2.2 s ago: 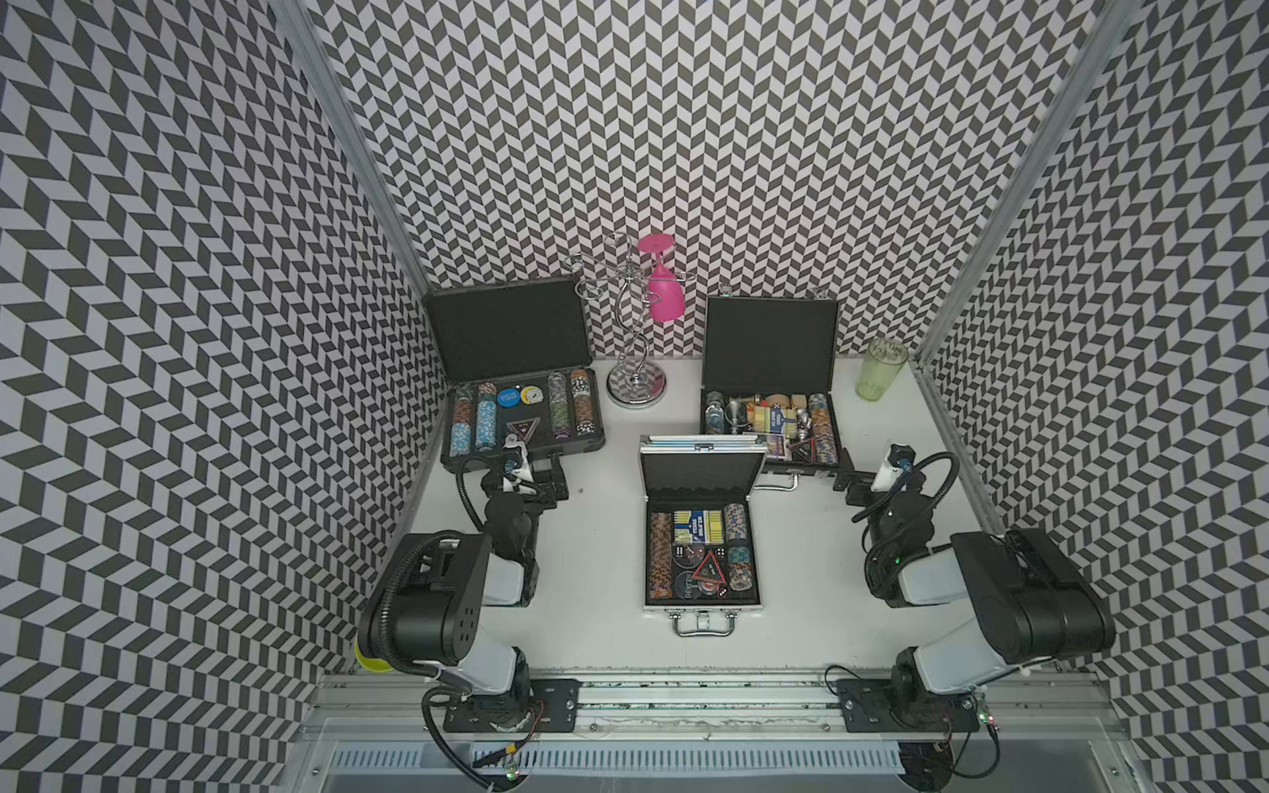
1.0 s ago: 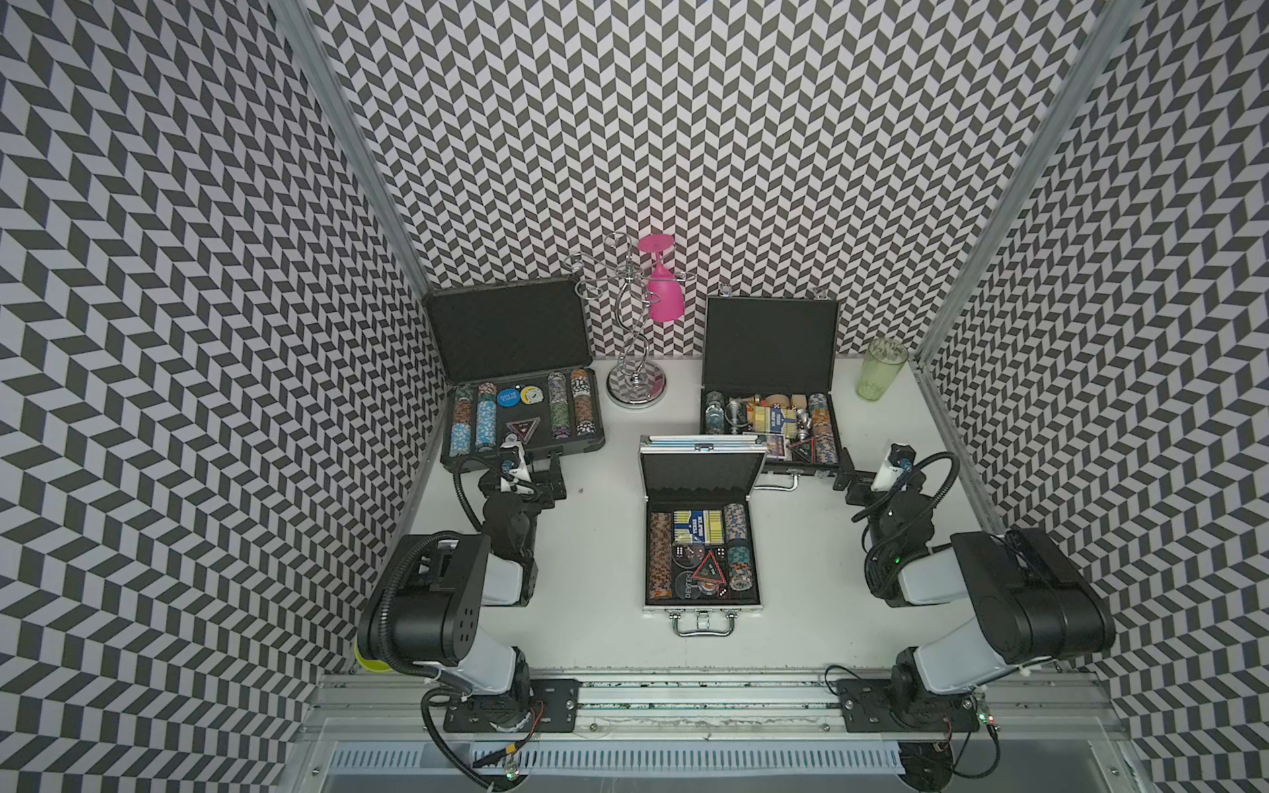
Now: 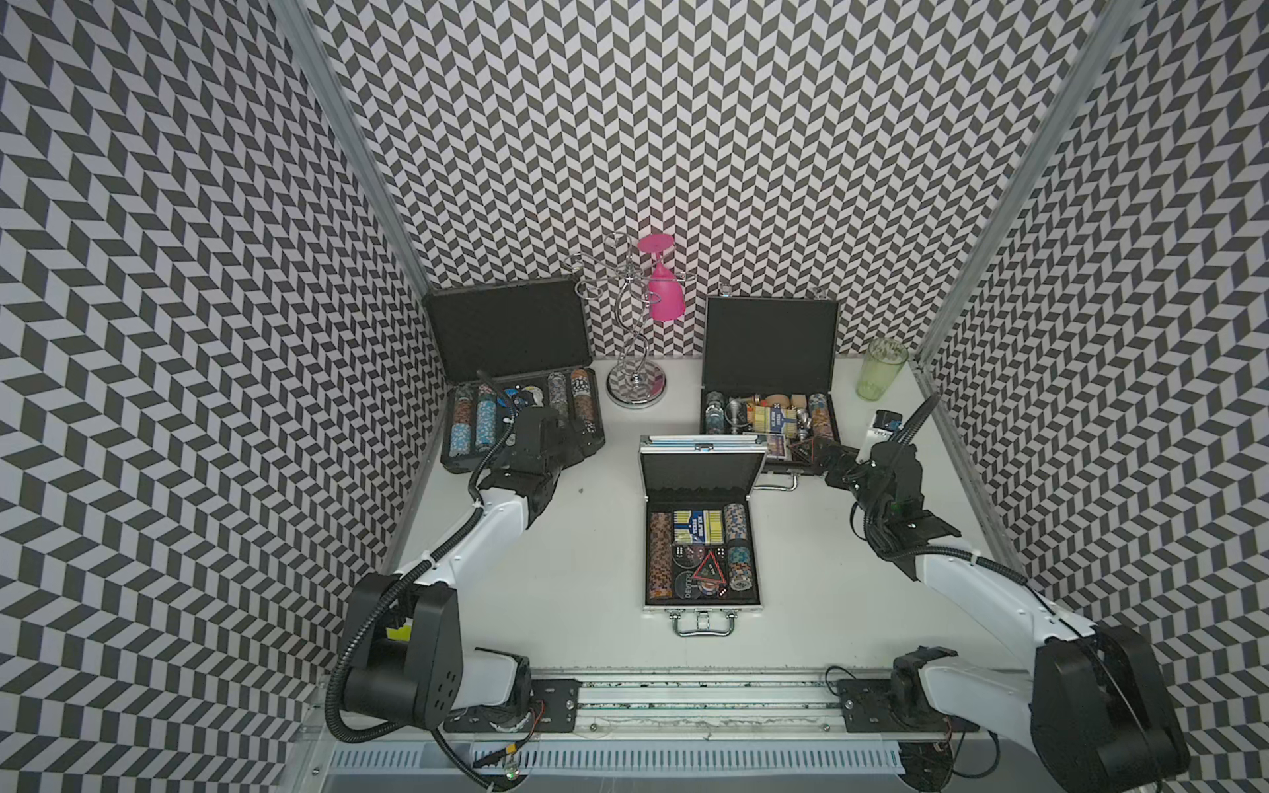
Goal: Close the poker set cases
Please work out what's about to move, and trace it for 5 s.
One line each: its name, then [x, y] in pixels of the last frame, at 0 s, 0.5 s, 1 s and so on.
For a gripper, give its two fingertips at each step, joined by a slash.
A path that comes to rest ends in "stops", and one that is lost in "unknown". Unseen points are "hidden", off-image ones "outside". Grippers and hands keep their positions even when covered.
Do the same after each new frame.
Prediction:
robot's left gripper: [538, 447]/[582, 427] [559, 474]/[601, 456] [585, 452]/[626, 436] [607, 434]/[648, 420] [615, 433]/[656, 420] [620, 435]/[660, 422] [622, 437]/[662, 425] [618, 441]/[659, 430] [613, 468]/[654, 456] [616, 510]/[656, 499] [622, 522]/[662, 510]
robot's right gripper: [817, 439]/[861, 451] [789, 495]/[832, 504] [784, 510]/[823, 517] [773, 514]/[801, 518] [756, 539]/[772, 542] [749, 540]/[761, 542] [740, 535]/[749, 537] [736, 532]/[745, 535] [733, 528]/[741, 531] [733, 529]/[747, 535] [738, 532]/[756, 538]

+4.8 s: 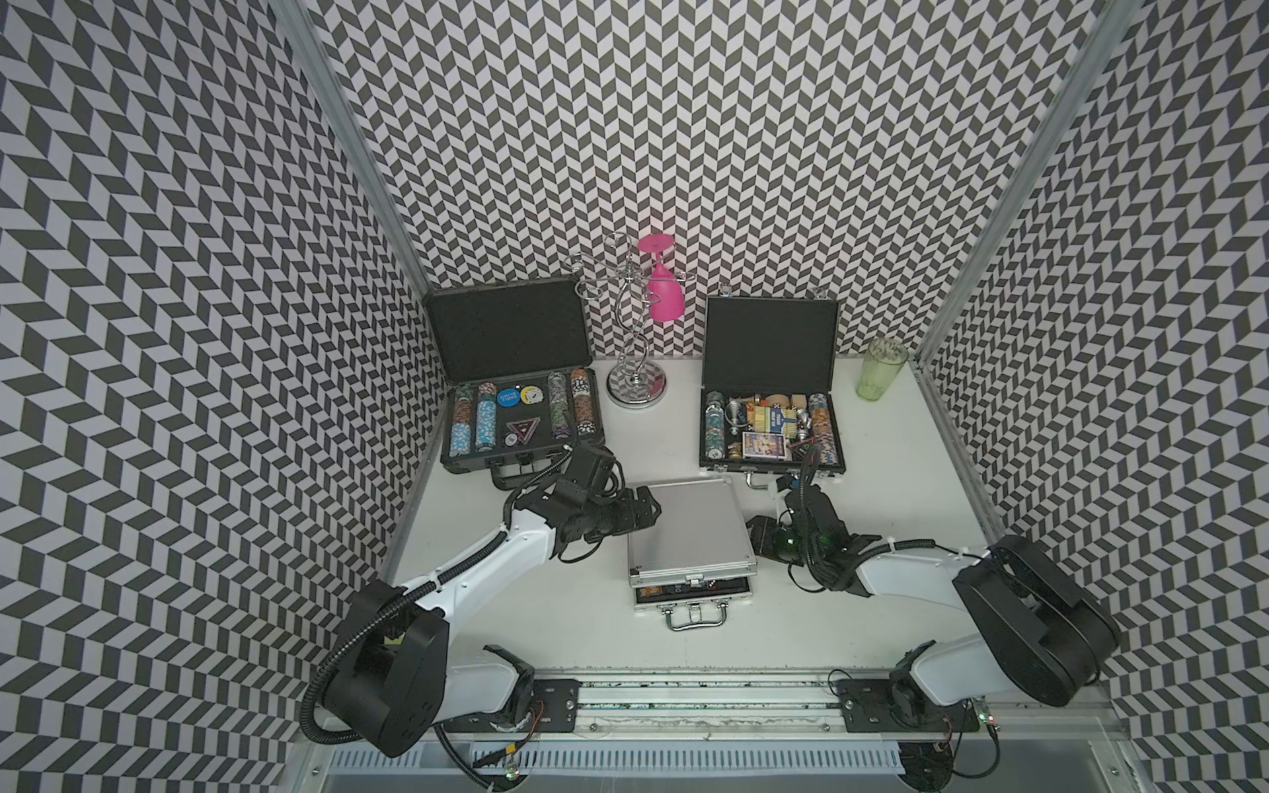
small silver poker case: [690, 547] [692, 549] [692, 549] [692, 549] [692, 549] [686, 548] [664, 540] [654, 531] [648, 520] [650, 510] [652, 504]
robot's left gripper: [620, 522]/[660, 510] [621, 524]/[661, 512] [618, 532]/[658, 520] [623, 546]/[660, 535] [629, 550]/[658, 541] [627, 546]/[652, 538] [605, 543]/[630, 532] [594, 539]/[617, 526] [591, 523]/[614, 512] [594, 512]/[617, 502] [595, 507]/[622, 496]
robot's right gripper: [737, 532]/[752, 537] [742, 533]/[762, 539] [759, 533]/[780, 540] [746, 522]/[770, 528] [728, 537]/[747, 539] [719, 533]/[735, 535] [695, 526]/[711, 527] [681, 516]/[696, 517] [676, 502]/[693, 504] [678, 490]/[694, 491] [676, 486]/[696, 487]

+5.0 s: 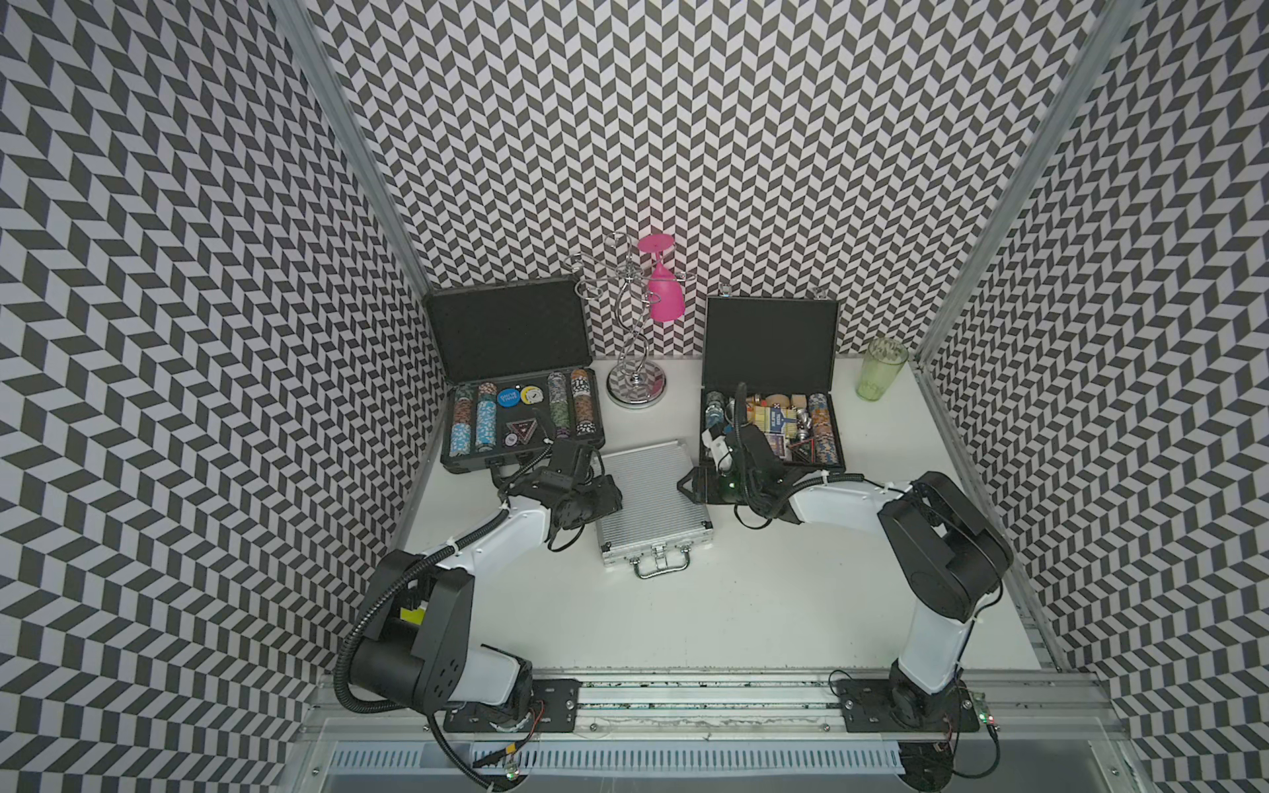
robot's left gripper: [595, 507]/[622, 496] [581, 495]/[611, 484] [629, 478]/[651, 475] [631, 501]/[651, 499] [634, 499]/[647, 497] [636, 513]/[647, 512] stops
robot's right gripper: [676, 486]/[696, 487] [685, 484]/[708, 483] [698, 523]/[720, 521] [679, 552]/[699, 550] [667, 556]/[687, 556] [648, 559]/[674, 560] [645, 558]/[675, 560] [636, 558]/[672, 560] [631, 557]/[668, 558] [632, 559]/[665, 561] [641, 560]/[668, 563]

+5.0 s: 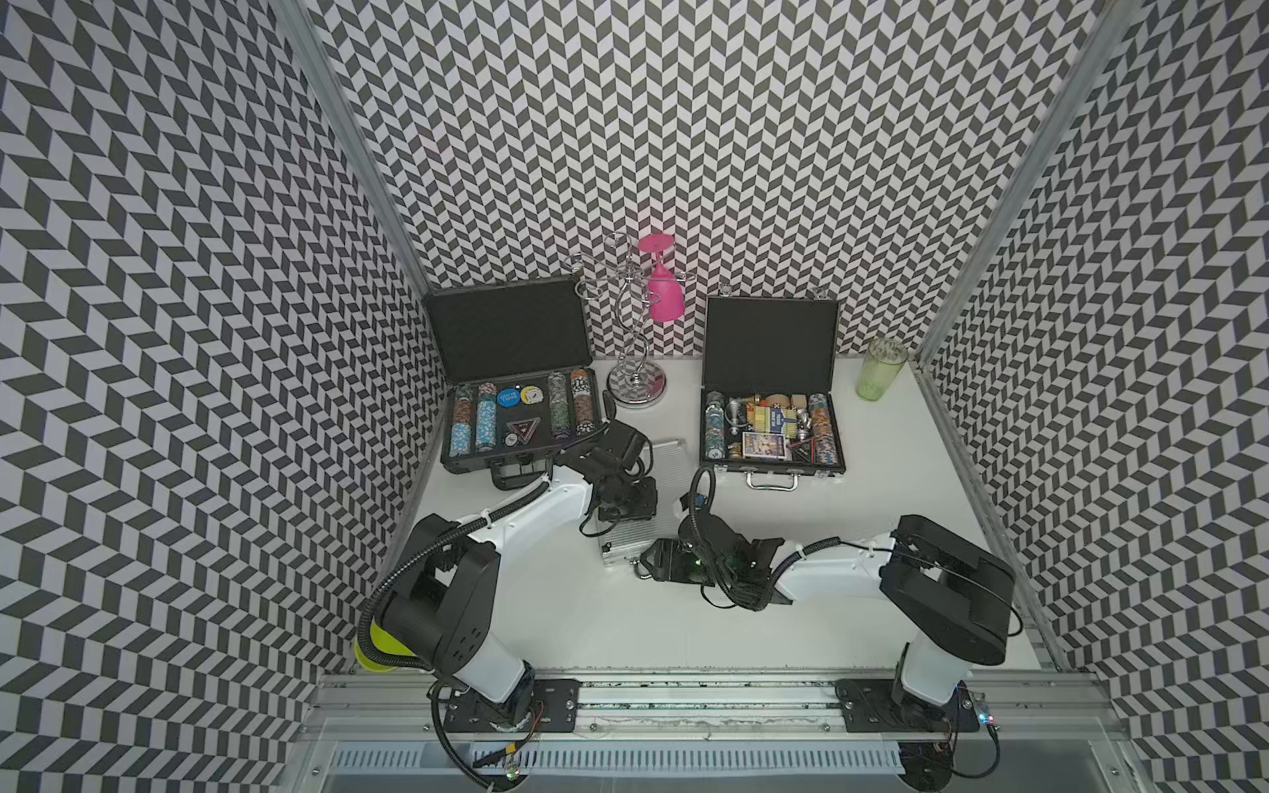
robot's left gripper: [643, 515]/[653, 514] [644, 515]/[654, 514] [644, 515]/[654, 514] [644, 515]/[654, 514] [644, 515]/[654, 514] [643, 515]/[654, 514] [624, 525]/[649, 523] [605, 540]/[631, 540] [615, 541]/[643, 544] stops
robot's right gripper: [641, 560]/[668, 563] [656, 548]/[687, 551] [664, 562]/[696, 563] [660, 564]/[688, 567] [664, 560]/[688, 567] [664, 553]/[687, 562] [661, 545]/[683, 554] stops

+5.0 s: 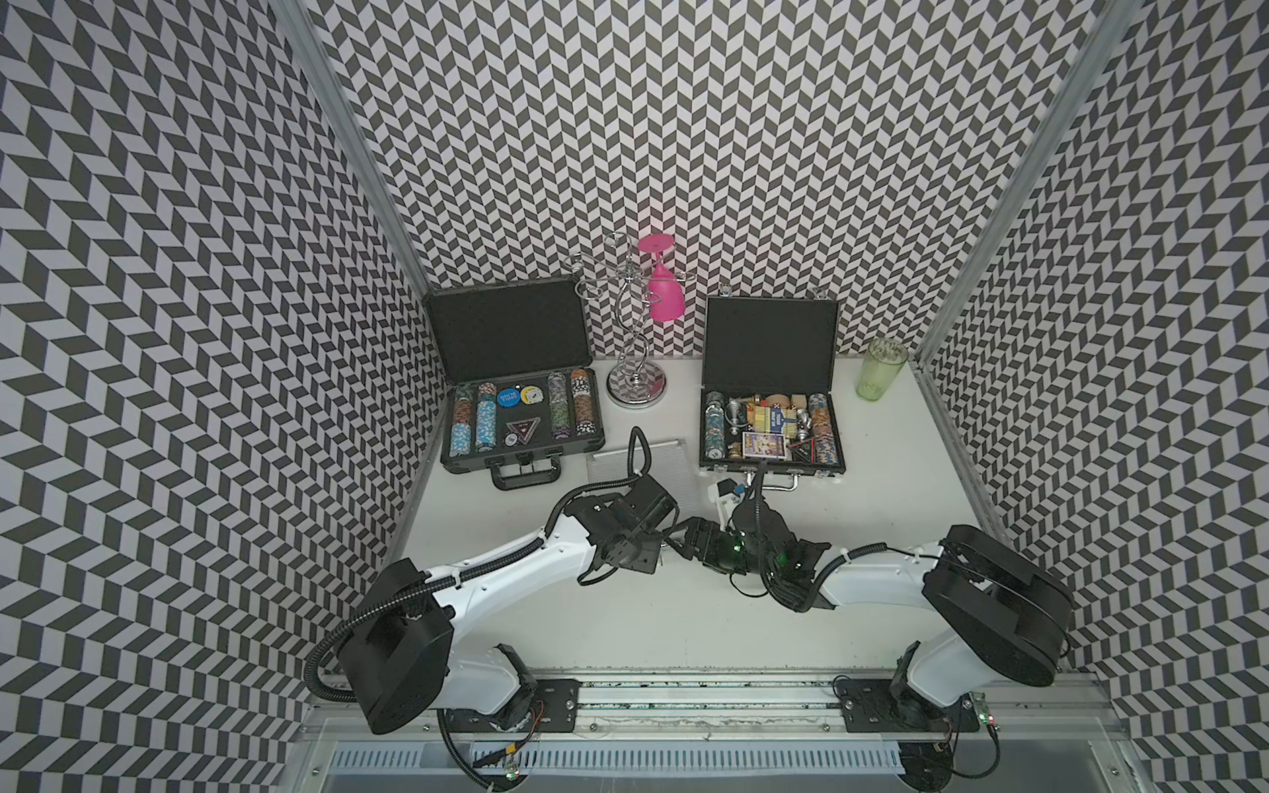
robot's left gripper: [617, 544]/[649, 552] [617, 532]/[651, 540] [608, 505]/[633, 505] [615, 501]/[639, 501] [617, 499]/[640, 499] [616, 499]/[639, 498] [616, 498]/[638, 497] [615, 503]/[637, 503] stops
robot's right gripper: [662, 535]/[685, 547] [662, 538]/[685, 550] [673, 560]/[701, 568] [644, 569]/[680, 570] [628, 565]/[668, 564] [621, 561]/[661, 561] [623, 555]/[665, 558] [625, 551]/[668, 554] [623, 550]/[664, 554] [631, 549]/[664, 559] [633, 552]/[664, 563]

